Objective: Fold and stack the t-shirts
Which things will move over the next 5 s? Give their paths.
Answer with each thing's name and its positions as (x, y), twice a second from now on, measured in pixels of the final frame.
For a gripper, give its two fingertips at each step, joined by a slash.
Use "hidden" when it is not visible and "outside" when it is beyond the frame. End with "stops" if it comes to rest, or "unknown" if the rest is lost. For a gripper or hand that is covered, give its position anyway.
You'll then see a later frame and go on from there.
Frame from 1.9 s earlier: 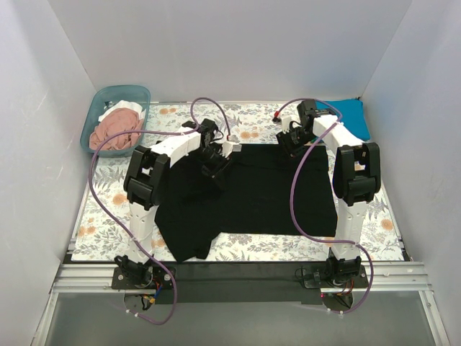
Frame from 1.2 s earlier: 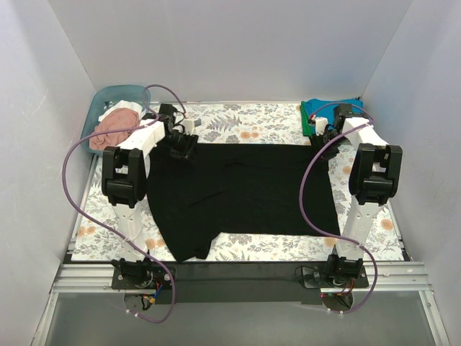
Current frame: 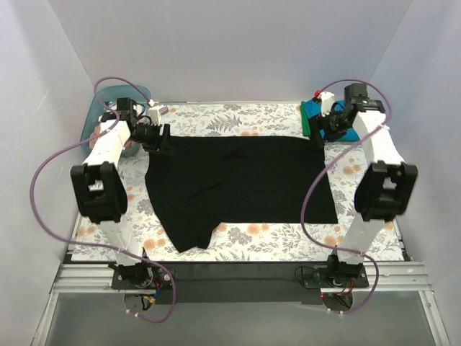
black t-shirt: (236, 184) (236, 184) (236, 184) (236, 184) (236, 184) (235, 185) (235, 183) (236, 174) (236, 168) stops
robot's left gripper: (168, 154)/(177, 155) (162, 217)/(168, 223) (161, 213)/(166, 220) (162, 215)/(167, 224) (169, 223)/(172, 232) (166, 229)/(166, 231) (165, 217)/(166, 219) (164, 183)/(165, 183) (168, 164)/(169, 165) (169, 158)/(170, 159) (169, 158)/(170, 159)
robot's right gripper: (309, 148)/(322, 141) (323, 224)/(327, 217) (327, 227)/(331, 219) (332, 220)/(332, 220) (332, 219)/(332, 219) (333, 218)/(333, 218) (333, 205)/(333, 205) (332, 186)/(332, 186) (326, 170)/(326, 170) stops

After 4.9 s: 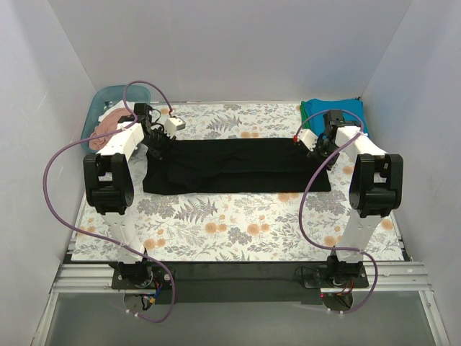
black t-shirt: (236, 166) (236, 165) (236, 165) (237, 170) (238, 178) (240, 185) stops
robot's left gripper: (169, 159)/(170, 159) (169, 157)/(170, 158) (158, 156)/(164, 159) (154, 178)/(164, 182) (157, 189)/(160, 190) (155, 212)/(161, 214) (167, 198)/(172, 202) stops
robot's right gripper: (325, 167)/(325, 167) (325, 165)/(325, 165) (331, 163)/(337, 156) (326, 177)/(333, 175) (327, 189)/(327, 189) (337, 199)/(346, 197) (252, 152)/(255, 147) (197, 192)/(200, 187) (194, 196)/(198, 191) (198, 199)/(198, 199) (199, 183)/(199, 183)

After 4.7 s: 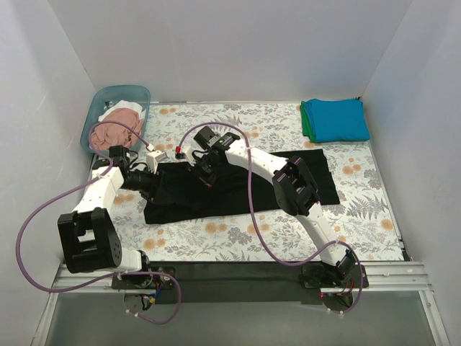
robot's left gripper: (168, 197)/(174, 200) (168, 200)/(174, 203) (175, 193)/(181, 196) (185, 182)/(192, 188) (188, 170)/(192, 179) (190, 175)/(193, 181) (190, 166)/(190, 166) (187, 153)/(187, 154) (185, 151)/(186, 152) (184, 145)/(184, 146) (184, 147)/(184, 148)
robot's right gripper: (197, 195)/(197, 195) (207, 174)/(207, 174) (212, 173)/(212, 173) (218, 167)/(218, 167) (218, 168)/(218, 168) (218, 168)/(218, 168) (223, 169)/(223, 169) (225, 160)/(225, 160) (220, 155)/(227, 155) (218, 162)/(226, 161) (218, 163)/(222, 162)

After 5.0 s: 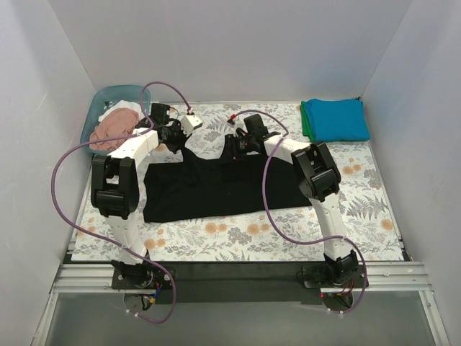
robot's left gripper: (184, 147)/(184, 147) (183, 148)/(184, 148) (182, 148)/(183, 149) (182, 149)/(183, 149) (182, 149)/(183, 149) (181, 149)/(181, 150) (177, 154)/(178, 155) (183, 185)/(184, 186) (187, 200)/(188, 201) (181, 179)/(183, 180) (177, 192)/(179, 192)
robot's right gripper: (218, 163)/(222, 162) (219, 164)/(219, 164) (219, 162)/(221, 161) (216, 161)/(220, 160) (217, 162)/(217, 162) (217, 163)/(217, 163) (220, 161)/(220, 161) (221, 161)/(221, 161) (223, 167)/(223, 167) (228, 149)/(231, 148) (283, 166)/(285, 165)

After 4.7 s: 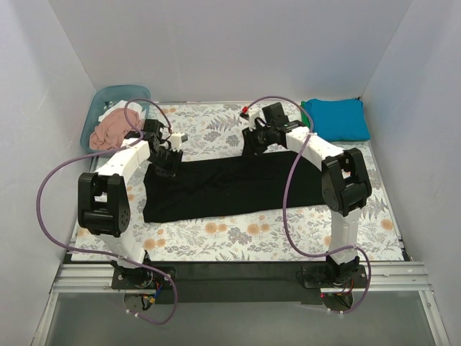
black t-shirt: (239, 186) (232, 188) (225, 190) (226, 191) (227, 191) (228, 191) (228, 189) (230, 180) (231, 174) stops
robot's left gripper: (180, 181)/(182, 182) (176, 190)/(177, 190) (183, 130)/(186, 131) (186, 153)/(188, 154) (205, 151)/(207, 151) (206, 154)/(209, 154) (207, 176)/(209, 175) (209, 164)/(210, 163) (192, 140)/(208, 146) (188, 178)/(197, 200) (196, 230)/(195, 248)
robot's right gripper: (243, 155)/(246, 153) (288, 179)/(289, 178) (264, 218)/(265, 216) (252, 202)/(253, 201) (243, 214)/(244, 213) (244, 157)/(246, 155) (244, 161)/(245, 161) (244, 147)/(246, 147) (248, 126)/(261, 114) (260, 194)/(264, 169) (265, 246)/(260, 230)

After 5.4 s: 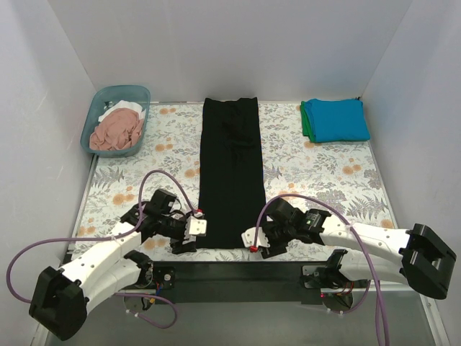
black t-shirt: (231, 174) (231, 174) (231, 174) (231, 168) (231, 154) (231, 150) (231, 147) (230, 146) (230, 146) (230, 144) (230, 139)
robot's left gripper: (199, 232)/(197, 251) (201, 238)/(198, 254) (202, 241)/(202, 243) (204, 233)/(204, 235) (203, 178)/(203, 179) (202, 152)/(203, 153) (195, 139)/(201, 150) (198, 169)/(201, 178) (202, 183)/(205, 192) (202, 187)/(204, 193) (203, 178)/(203, 180)
robot's right gripper: (266, 251)/(260, 236) (262, 243)/(261, 243) (262, 242)/(262, 242) (260, 224)/(260, 224) (262, 181)/(262, 181) (258, 150)/(258, 150) (258, 150)/(259, 133) (253, 167)/(254, 159) (257, 192)/(257, 186) (258, 195)/(258, 189) (260, 182)/(260, 182)

